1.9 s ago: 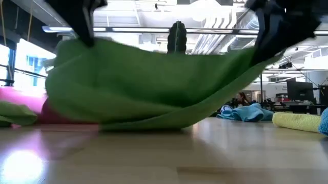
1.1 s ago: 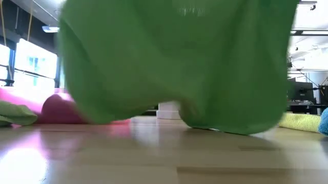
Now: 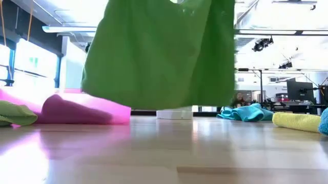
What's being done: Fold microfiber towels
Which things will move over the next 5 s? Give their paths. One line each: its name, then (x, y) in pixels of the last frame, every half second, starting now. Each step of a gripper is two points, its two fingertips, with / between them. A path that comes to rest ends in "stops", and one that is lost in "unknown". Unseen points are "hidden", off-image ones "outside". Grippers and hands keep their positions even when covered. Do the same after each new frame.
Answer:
green microfiber towel: (164, 50) (159, 63) (153, 76) (149, 94) (148, 113) (145, 116) (142, 118) (142, 121) (142, 124) (141, 125) (131, 128)
robot's left gripper: outside outside outside (26, 6)/(26, 6) (71, 73)/(71, 73) (84, 92)/(84, 92) (90, 91)/(90, 91) (80, 88)/(76, 92) (76, 89)/(66, 94) (62, 122)/(51, 128) (19, 124)/(0, 128)
robot's right gripper: outside (268, 18)/(268, 18) (301, 48)/(301, 48) (317, 81)/(317, 81) (244, 98)/(244, 98) (226, 100)/(226, 100) (222, 103)/(222, 103) (233, 106)/(226, 103) (245, 107)/(237, 105) (235, 105)/(230, 102) (252, 133)/(248, 129)

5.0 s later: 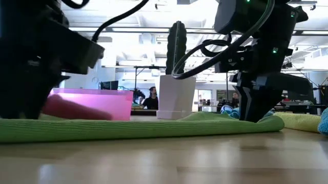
green microfiber towel: (131, 128) (132, 128) (133, 128) (134, 128) (133, 129) (132, 129) (139, 127) (168, 122) (197, 113) (191, 109) (175, 111)
robot's left gripper: (19, 124)/(0, 128) (32, 103)/(15, 104) (58, 116)/(47, 120) (48, 138)/(41, 140) (53, 136)/(46, 138) (65, 133)/(61, 135) (64, 132)/(60, 135) (73, 98)/(70, 98) (62, 70)/(57, 67) (55, 50)/(49, 45) (55, 48)/(48, 44)
robot's right gripper: (252, 133)/(248, 129) (247, 112)/(242, 110) (261, 113)/(257, 111) (253, 112)/(257, 115) (244, 124)/(252, 130) (240, 125)/(244, 129) (245, 127)/(245, 127) (262, 119)/(262, 119) (254, 79)/(254, 79) (209, 77)/(209, 77) (163, 80)/(163, 80)

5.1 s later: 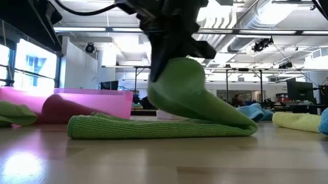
green microfiber towel: (172, 111) (158, 118) (136, 119) (131, 120) (125, 122) (121, 124) (121, 122) (122, 107) (123, 93) (117, 81) (111, 70)
robot's left gripper: (55, 45)/(48, 41) (56, 42)/(49, 38) (58, 42)/(52, 38) (58, 42)/(52, 38) (57, 43)/(51, 40) (44, 44)/(36, 39) (39, 42)/(30, 38) (17, 39)/(3, 32) outside outside outside
robot's right gripper: (154, 82)/(154, 82) (130, 101)/(130, 101) (108, 98)/(110, 99) (83, 80)/(99, 88) (83, 74)/(94, 77) (81, 115)/(97, 110) (92, 149)/(105, 134) (106, 161)/(107, 159) (112, 68)/(112, 68) (106, 54)/(106, 54) (102, 42)/(102, 42)

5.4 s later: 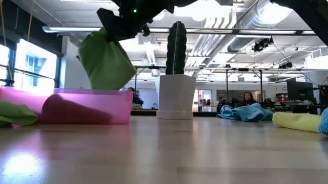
green microfiber towel: (106, 60) (115, 61) (107, 79) (100, 85) (95, 82) (87, 83) (76, 80) (68, 74) (63, 80) (45, 73) (46, 81)
pink plastic bin: (63, 106) (63, 106) (63, 106) (63, 106) (62, 106) (59, 106) (55, 106) (50, 105) (48, 105) (41, 105) (39, 105)
dark folded towel: (73, 112) (73, 112) (73, 112) (73, 112) (72, 112) (63, 112) (47, 113) (32, 113) (28, 113) (19, 115) (18, 115)
olive green towel: (14, 114) (14, 114) (14, 114) (14, 114) (14, 114) (13, 114) (11, 114) (9, 114) (8, 114) (5, 116) (5, 116)
robot's right gripper: (108, 41)/(108, 41) (119, 38)/(119, 38) (107, 58)/(107, 58) (86, 69)/(86, 69) (79, 65)/(79, 65) (71, 69)/(71, 69) (55, 56)/(55, 56) (53, 47)/(53, 47) (41, 62)/(41, 62) (23, 47)/(23, 47) (33, 70)/(33, 70)

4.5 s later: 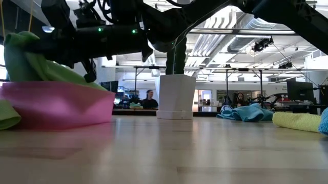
green microfiber towel: (45, 73) (46, 81) (44, 91) (44, 94) (75, 96) (81, 96) (81, 95) (83, 91) (84, 87) (85, 79) (85, 69)
pink plastic bin: (41, 105) (39, 105) (39, 105) (39, 105) (58, 106) (62, 106) stops
dark folded towel: (19, 115) (18, 115) (18, 115) (18, 115) (52, 115) (60, 115) (59, 115) (56, 116) (53, 116) stops
robot's left gripper: outside outside outside outside outside (63, 63)/(56, 64) (70, 75)/(55, 76) (61, 97)/(51, 102) (68, 74)/(67, 74) (87, 51)/(87, 51) (83, 41)/(83, 41)
robot's right gripper: (23, 47)/(23, 47) (33, 70)/(33, 70) (16, 45)/(26, 54) (63, 88)/(70, 91) (129, 95)/(131, 96) (162, 76)/(162, 75) (154, 88)/(154, 86) (149, 85)/(149, 84) (141, 80)/(142, 80) (121, 68)/(125, 70) (131, 89)/(136, 87)

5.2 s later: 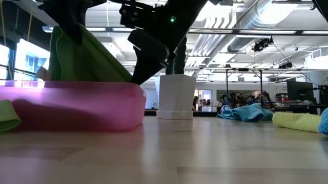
green microfiber towel: (85, 65) (90, 57) (95, 51) (100, 59) (102, 69) (102, 73) (102, 77) (88, 77) (72, 76) (50, 60) (49, 74)
pink plastic bin: (61, 106) (61, 106) (61, 106) (61, 106) (61, 106) (61, 106) (61, 106) (55, 105) (47, 105) (44, 104) (44, 104)
dark folded towel: (51, 117) (51, 117) (51, 117) (51, 117) (51, 117) (51, 117) (51, 117) (41, 119) (28, 121) (25, 121) (25, 121)
robot's left gripper: (80, 41)/(79, 41) (67, 41)/(67, 41) (89, 26)/(89, 26) (92, 35)/(92, 35) (88, 58)/(87, 59) (89, 63)/(88, 63) (83, 72)/(82, 73) (61, 67)/(59, 67) (49, 64)/(47, 64) (29, 38)/(26, 38) outside
robot's right gripper: (133, 87)/(136, 85) (129, 49)/(129, 49) (130, 38)/(130, 38) (132, 44)/(132, 44) (128, 47)/(128, 47) (128, 56)/(128, 56) (128, 59)/(128, 59) (123, 62)/(123, 62) (120, 73)/(120, 73) (110, 57)/(110, 57) (112, 53)/(113, 55)

